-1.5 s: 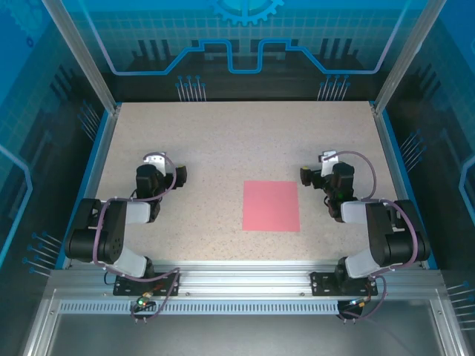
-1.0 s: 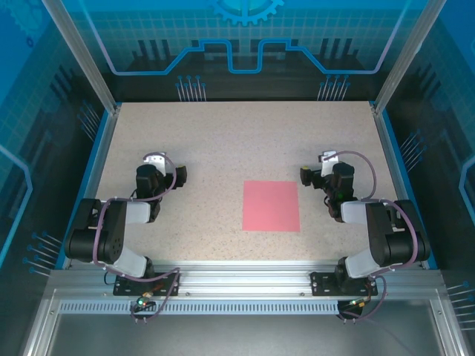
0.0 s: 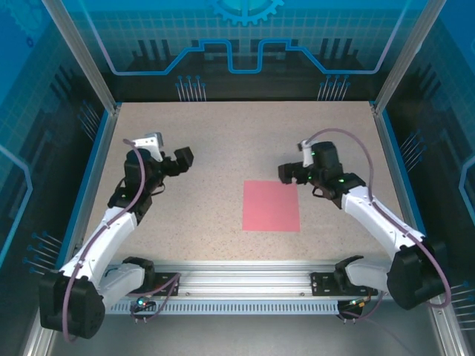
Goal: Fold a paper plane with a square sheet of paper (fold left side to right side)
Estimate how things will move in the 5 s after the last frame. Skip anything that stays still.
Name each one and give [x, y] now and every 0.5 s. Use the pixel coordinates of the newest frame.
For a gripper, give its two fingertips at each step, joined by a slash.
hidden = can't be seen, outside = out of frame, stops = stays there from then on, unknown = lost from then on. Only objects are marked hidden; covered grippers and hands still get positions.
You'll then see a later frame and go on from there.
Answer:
pink square paper sheet: [271, 205] [270, 204] [269, 202] [252, 182] [251, 182] [251, 182] [251, 182] [249, 181] [249, 180] [256, 169] [264, 152]
robot's left gripper: [164, 153]/[187, 149] [187, 166]/[209, 162] [186, 163]/[208, 159] [184, 164]/[206, 160] [202, 168]/[220, 162] [227, 186]/[238, 182] [228, 195]/[236, 192] [229, 196]/[237, 193] [228, 195]/[237, 192] [212, 169]/[224, 164] [209, 140]/[219, 141]
robot's right gripper: [283, 168]/[308, 164] [260, 212]/[283, 201] [255, 210]/[277, 200] [238, 187]/[260, 179] [248, 173]/[270, 168] [253, 165]/[275, 161] [253, 168]/[274, 163] [249, 175]/[270, 170] [250, 179]/[260, 177] [254, 173]/[258, 173] [265, 152]/[267, 149]

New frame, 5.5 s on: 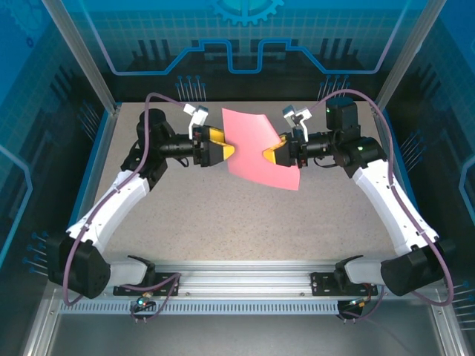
pink square paper sheet: [258, 150] [258, 151] [260, 165] [251, 189] [252, 190] [254, 191] [255, 190] stops
robot's left gripper: [231, 138]/[233, 149] [235, 149]/[235, 150] [236, 164]/[237, 164] [234, 184]/[234, 184] [230, 184]/[231, 184] [236, 184]/[243, 181] [247, 184]/[252, 181] [251, 183]/[251, 183] [249, 184]/[251, 183] [240, 188]/[248, 186] [244, 193]/[253, 192]
robot's right gripper: [265, 155]/[265, 151] [266, 152]/[269, 146] [274, 161]/[289, 157] [273, 181]/[281, 181] [263, 192]/[265, 192] [263, 193]/[265, 194] [268, 184]/[274, 185] [257, 177]/[264, 180] [257, 180]/[258, 180] [266, 187]/[267, 187] [268, 188]/[270, 189]

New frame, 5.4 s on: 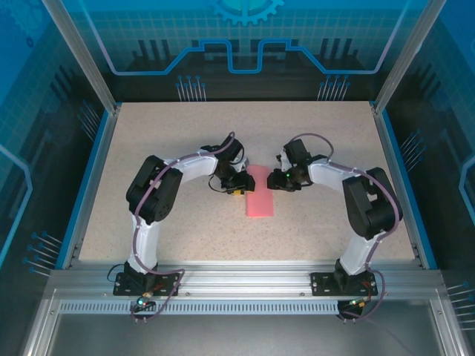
robot's right gripper: [269, 186]/[277, 187] [279, 178]/[295, 181] [281, 178]/[298, 182] [282, 180]/[299, 184] [282, 181]/[299, 185] [280, 180]/[297, 185] [276, 186]/[287, 188] [270, 189]/[279, 191] [271, 189]/[279, 191] [268, 188]/[272, 189] [266, 194]/[269, 195]

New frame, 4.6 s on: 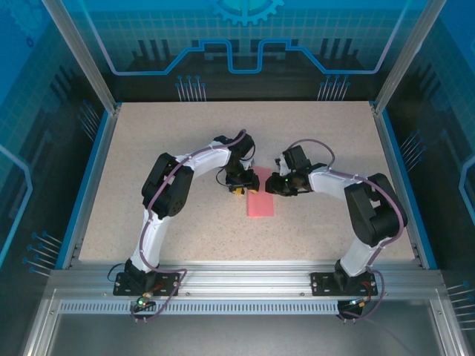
robot's left gripper: [244, 195]/[255, 194] [244, 195]/[255, 194] [241, 191]/[255, 191] [259, 185]/[262, 184] [257, 194]/[260, 193] [252, 196]/[255, 195] [241, 194]/[243, 193] [252, 191]/[255, 191] [255, 197]/[258, 197] stops
robot's right gripper: [267, 189]/[271, 190] [266, 194]/[268, 195] [266, 195]/[269, 195] [266, 195]/[269, 195] [267, 195]/[269, 196] [267, 195]/[269, 196] [267, 195]/[269, 196] [267, 195]/[269, 196] [267, 195]/[268, 195] [266, 185]/[268, 186] [259, 180]/[260, 180]

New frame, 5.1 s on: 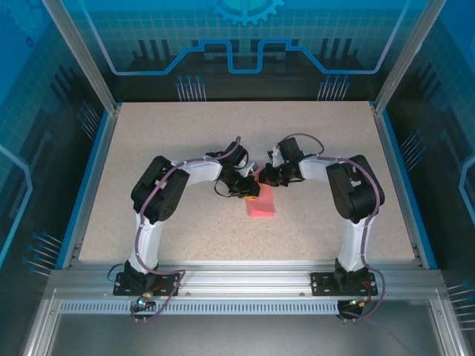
robot's left gripper: [255, 198]/[258, 197] [253, 202]/[257, 202] [248, 216]/[251, 216] [242, 214]/[247, 214] [251, 187]/[255, 187] [251, 193]/[255, 193] [252, 194]/[256, 193] [252, 194]/[256, 193] [253, 189]/[258, 188] stops
robot's right gripper: [259, 181]/[260, 182] [260, 183]/[261, 183] [260, 183]/[261, 183] [260, 183]/[261, 183] [259, 183]/[261, 183] [258, 181]/[261, 182] [263, 174]/[269, 175] [266, 207]/[269, 207] stops

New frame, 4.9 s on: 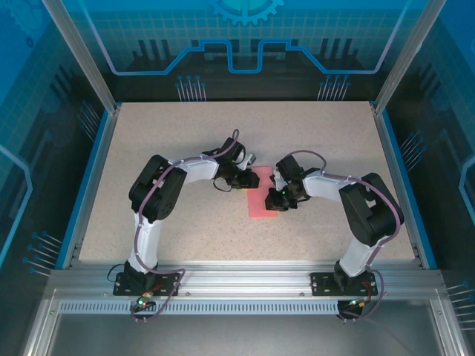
robot's left gripper: [252, 186]/[257, 186] [251, 180]/[256, 179] [247, 166]/[253, 165] [235, 155]/[242, 154] [244, 176]/[251, 174] [250, 184]/[257, 182] [249, 186]/[255, 184] [249, 186]/[255, 184] [239, 181]/[251, 182] [257, 198]/[271, 212] [259, 199]/[274, 216]
robot's right gripper: [268, 209]/[270, 209] [268, 208]/[270, 208] [268, 209]/[270, 209] [263, 206]/[266, 207] [266, 188]/[280, 191] [273, 193]/[289, 199] [271, 201]/[281, 206] [266, 201]/[274, 207] [263, 190]/[270, 196] [260, 177]/[267, 183] [260, 176]/[267, 182]

